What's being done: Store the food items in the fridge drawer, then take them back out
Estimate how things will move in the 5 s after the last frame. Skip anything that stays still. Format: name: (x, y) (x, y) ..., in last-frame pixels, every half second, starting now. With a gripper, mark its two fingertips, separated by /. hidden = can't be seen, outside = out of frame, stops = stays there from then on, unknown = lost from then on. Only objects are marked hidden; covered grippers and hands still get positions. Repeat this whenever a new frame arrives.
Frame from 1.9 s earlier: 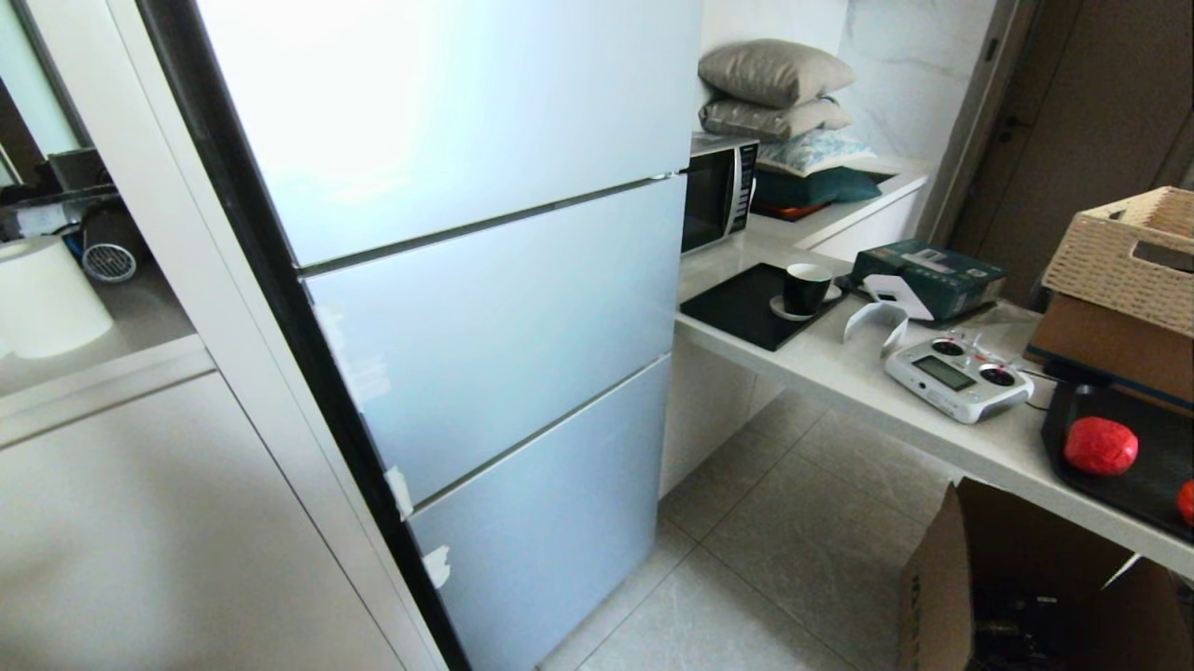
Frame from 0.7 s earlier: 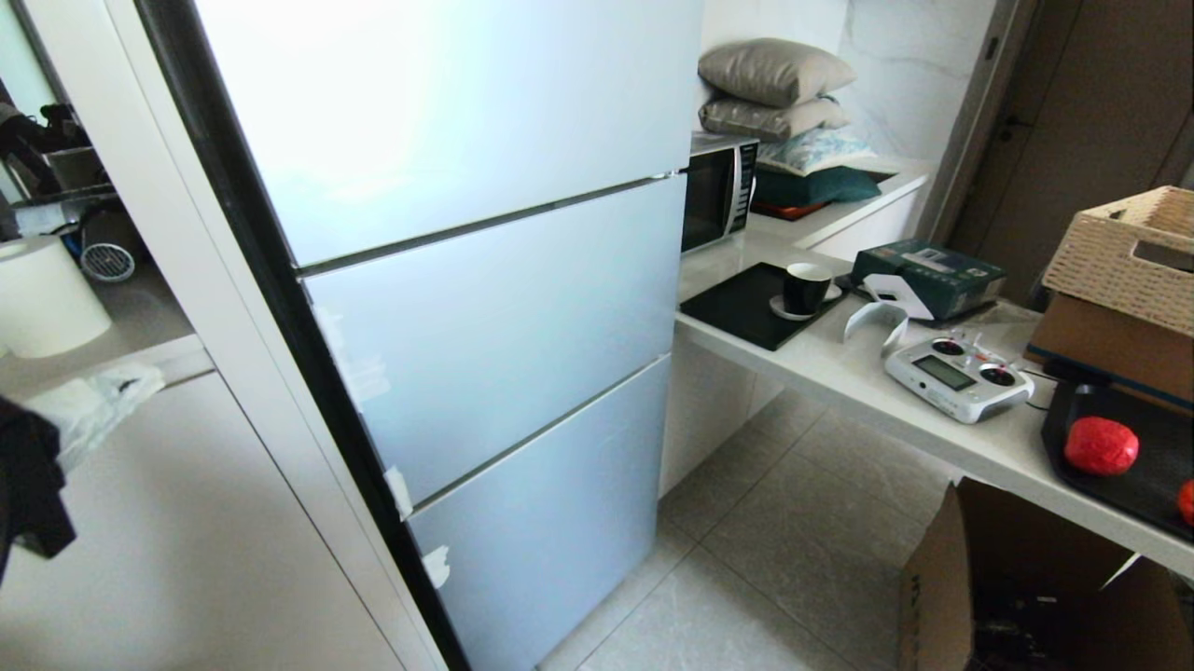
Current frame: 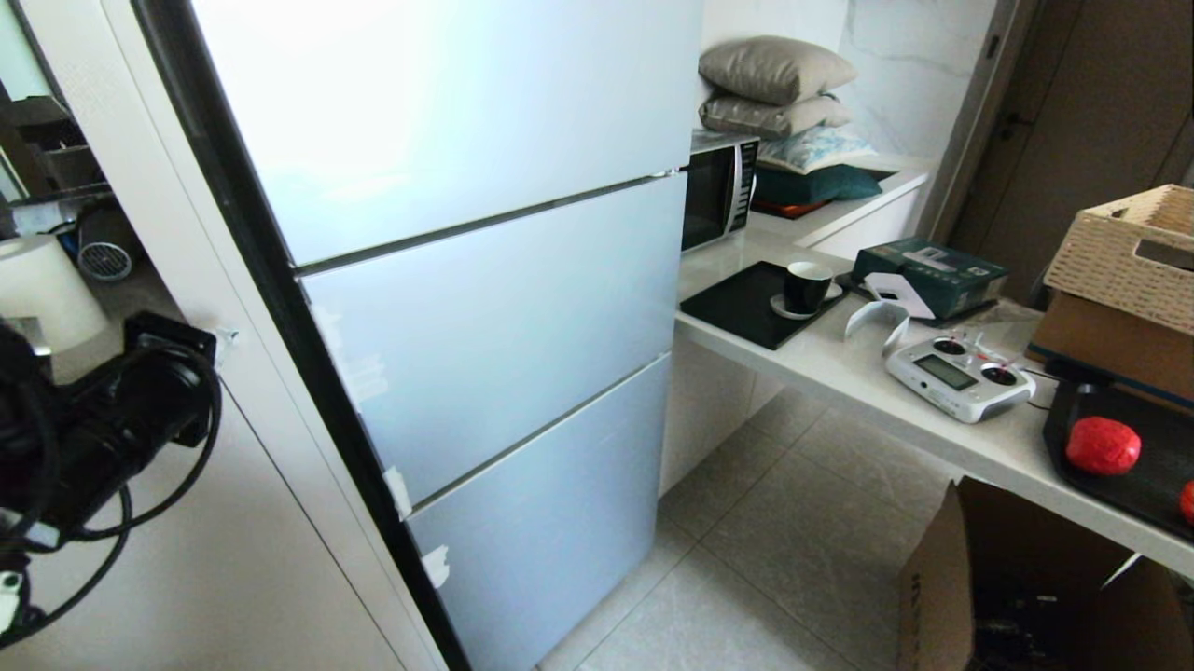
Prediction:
silver middle fridge door: (520, 321) (520, 321) (520, 321) (520, 321) (520, 321) (520, 321) (529, 327) (543, 336) (556, 345) (687, 366) (801, 357)
robot's left gripper: (233, 328)/(234, 325) (294, 329)/(295, 326) (288, 329)/(289, 326) (288, 318)/(289, 315) (309, 319)/(310, 317) (329, 320)/(330, 318) (353, 327)/(353, 325) (355, 336)/(356, 334) (392, 381)/(393, 378) (383, 410)/(384, 408) (292, 297)/(293, 295)

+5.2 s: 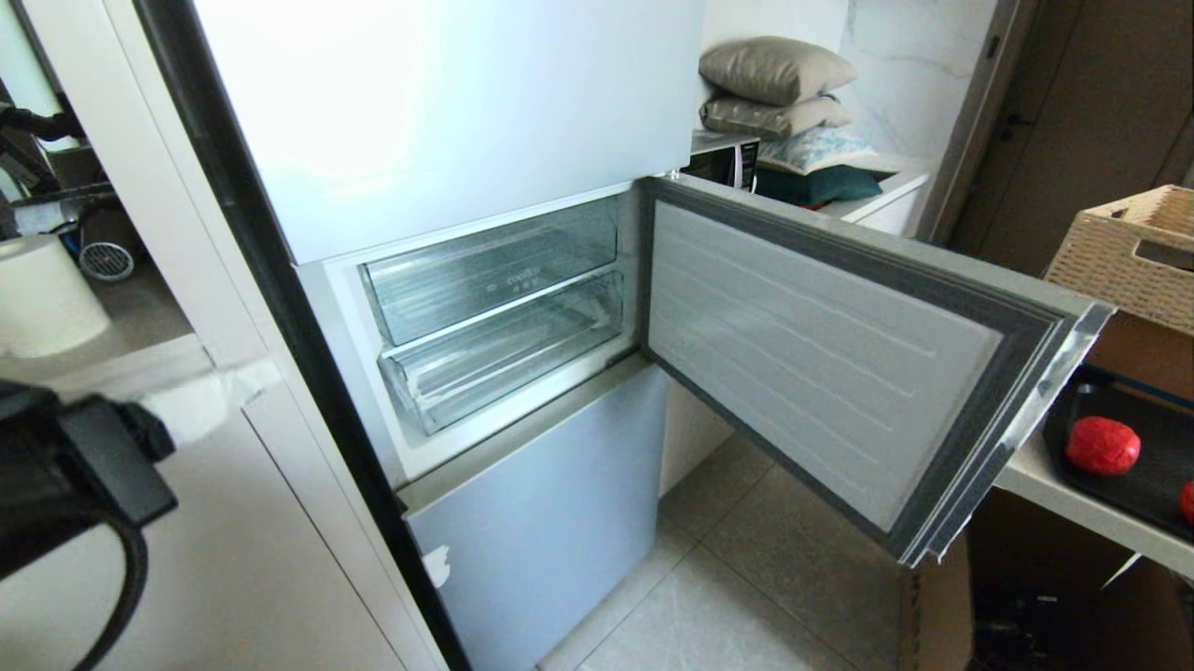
silver middle fridge door: (843, 347) (864, 328) (859, 336) (853, 341) (848, 345) (845, 347) (845, 347) (845, 347) (845, 347) (854, 342) (861, 335)
robot's left gripper: (262, 351)/(266, 351) (61, 472)/(67, 473) outside outside outside outside stops
robot's right gripper: outside outside outside outside outside outside outside outside (1022, 392)/(1024, 393) (1001, 368)/(1002, 368) (1030, 369)/(1032, 370)

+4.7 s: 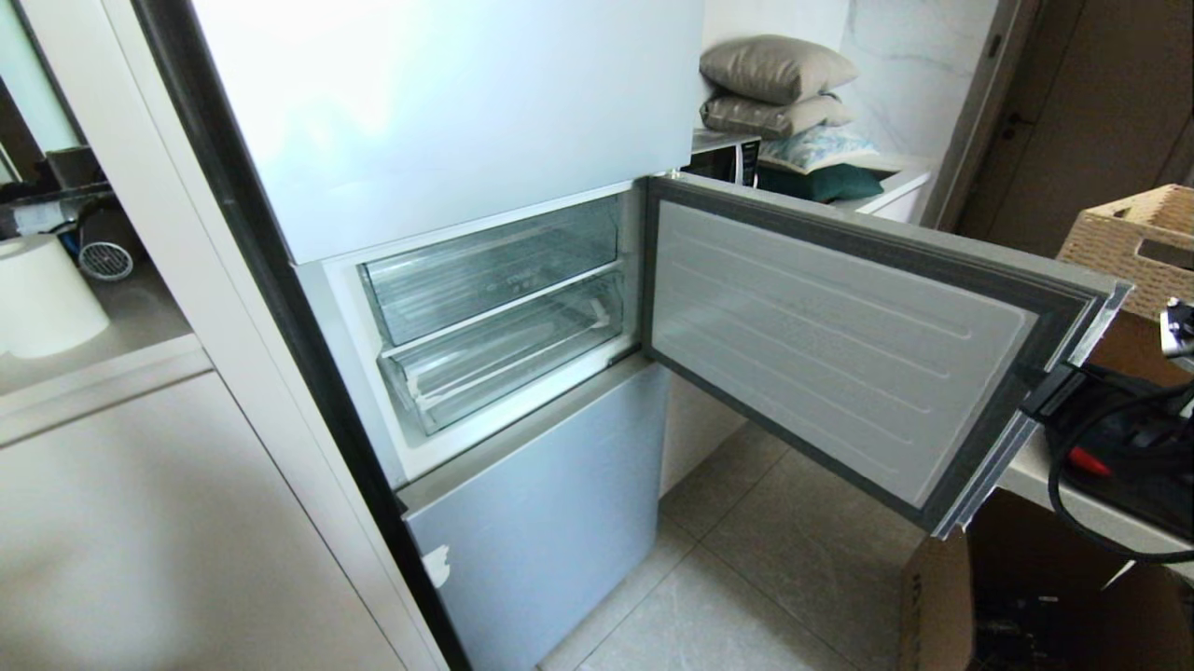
silver middle fridge door: (858, 339) (863, 333) (867, 327) (868, 326) (868, 326) (868, 326) (868, 326) (889, 330) (1006, 363) (1129, 399) (1180, 444)
clear plastic fridge drawer: (500, 345) (500, 345) (500, 345) (500, 345) (500, 345) (500, 345) (500, 345) (518, 341) (636, 338) (797, 349) (942, 376)
robot's right gripper: (1010, 365)/(1011, 366) (1050, 378)/(1052, 379) (1124, 501)/(1126, 501) outside outside outside outside stops

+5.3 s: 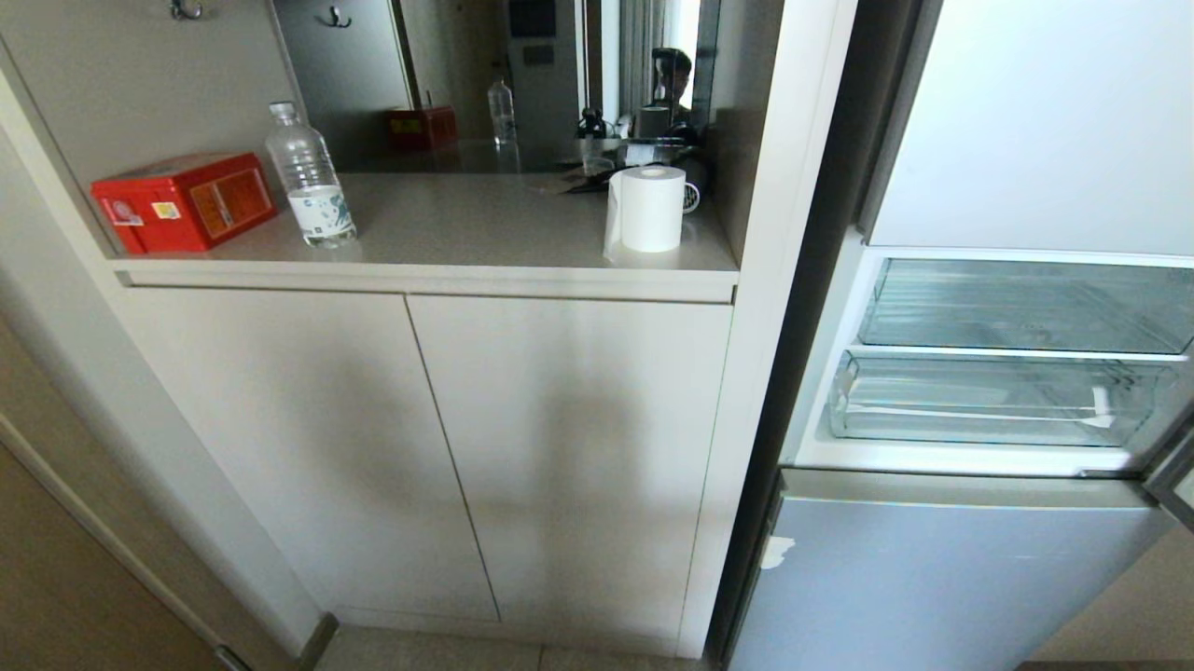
clear plastic fridge drawer: (991, 388) (1001, 370) (1018, 340) (1030, 319) stops
robot's right gripper: outside outside outside outside outside (964, 408)/(1017, 404) (889, 321)/(961, 316) (869, 318)/(945, 315) (864, 308)/(943, 307) (868, 301)/(946, 301) (866, 295)/(943, 295)

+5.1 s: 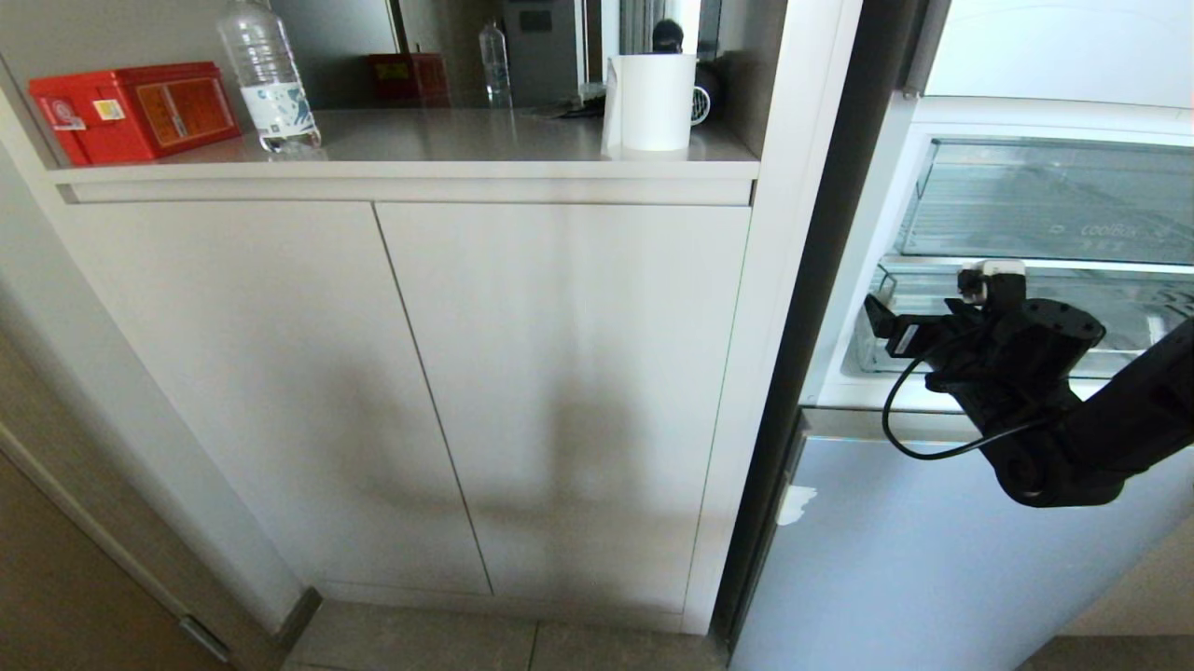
clear plastic fridge drawer: (1030, 319) (1030, 319) (1030, 319) (1045, 333) (1057, 346) (1067, 359) (1069, 362) (1069, 362) (1069, 362) (1092, 396) (1101, 408)
robot's right gripper: (865, 294)/(943, 295) (879, 295)/(918, 295) (880, 296)/(883, 296) (885, 318)/(887, 318) (896, 349)/(921, 348) (939, 381)/(1011, 377) (1042, 281)/(1152, 287) (1001, 279)/(1107, 285) (970, 322)/(1068, 324) (1010, 384)/(1120, 385) (1063, 372)/(1189, 374)

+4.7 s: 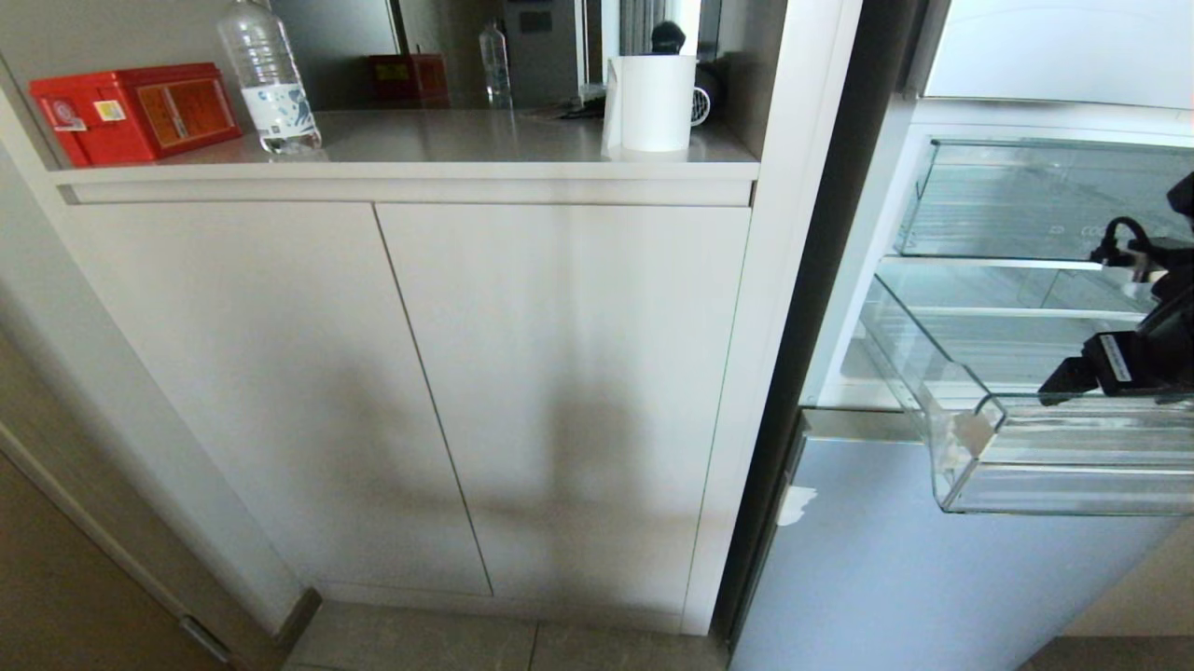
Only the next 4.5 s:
robot's right gripper: (1033, 391)/(1149, 390) (1068, 364)/(1192, 369) (1109, 372)/outside (1153, 389)/outside (1149, 319)/outside outside outside outside (1190, 659)/outside outside

